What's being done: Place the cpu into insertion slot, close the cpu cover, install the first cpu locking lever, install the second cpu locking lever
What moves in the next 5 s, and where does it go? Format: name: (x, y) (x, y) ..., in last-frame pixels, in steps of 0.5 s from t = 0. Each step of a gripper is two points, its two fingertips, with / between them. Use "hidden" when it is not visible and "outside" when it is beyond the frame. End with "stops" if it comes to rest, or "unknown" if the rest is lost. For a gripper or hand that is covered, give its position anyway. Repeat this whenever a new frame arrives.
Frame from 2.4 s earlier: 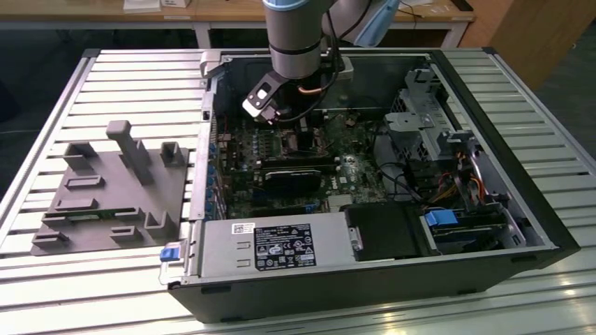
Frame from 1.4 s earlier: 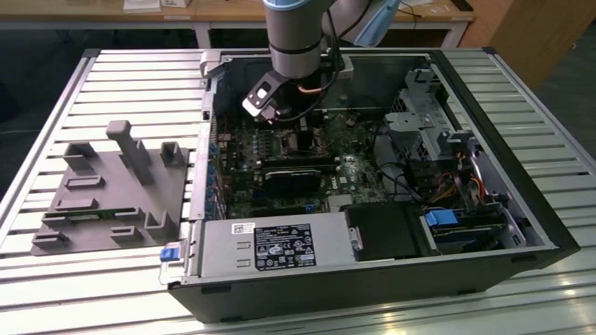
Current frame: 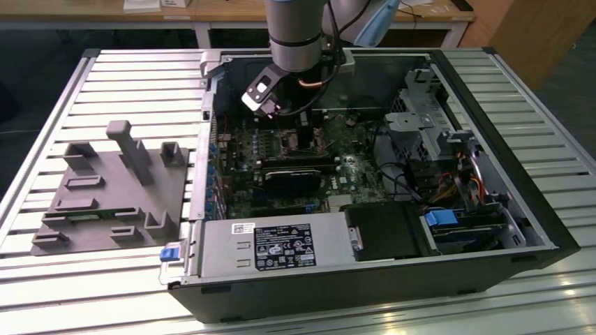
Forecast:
gripper: (304, 151)/(301, 132) (304, 149)/(301, 134) (303, 147)/(302, 138) (303, 143)/(303, 142) (303, 142)/(303, 142) (303, 142)/(303, 142) (303, 139)/(303, 139) (303, 135)/(303, 135) (304, 130)/(304, 130) stops

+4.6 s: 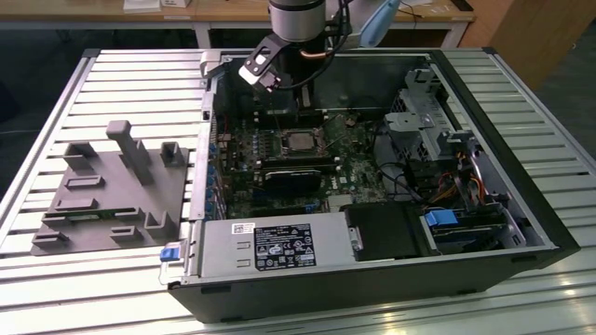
gripper: (304, 126)/(304, 126) (304, 126)/(304, 126) (304, 125)/(304, 125) (304, 125)/(304, 125) (304, 125)/(304, 125) (304, 123)/(304, 123) (305, 122)/(305, 122) (307, 122)/(307, 122) (313, 121)/(313, 121) (319, 121)/(319, 121) (326, 121)/(326, 121)

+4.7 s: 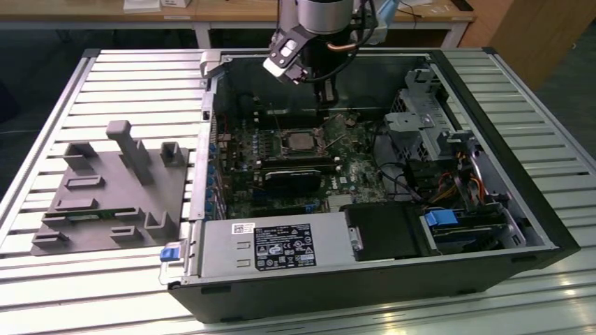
gripper: (322, 121)/(322, 121) (328, 121)/(328, 121) (332, 121)/(332, 120) (340, 120)/(340, 120) (348, 120)/(348, 120) (355, 120)/(355, 119) (355, 120)/(355, 119) (354, 121)/(354, 121) stops

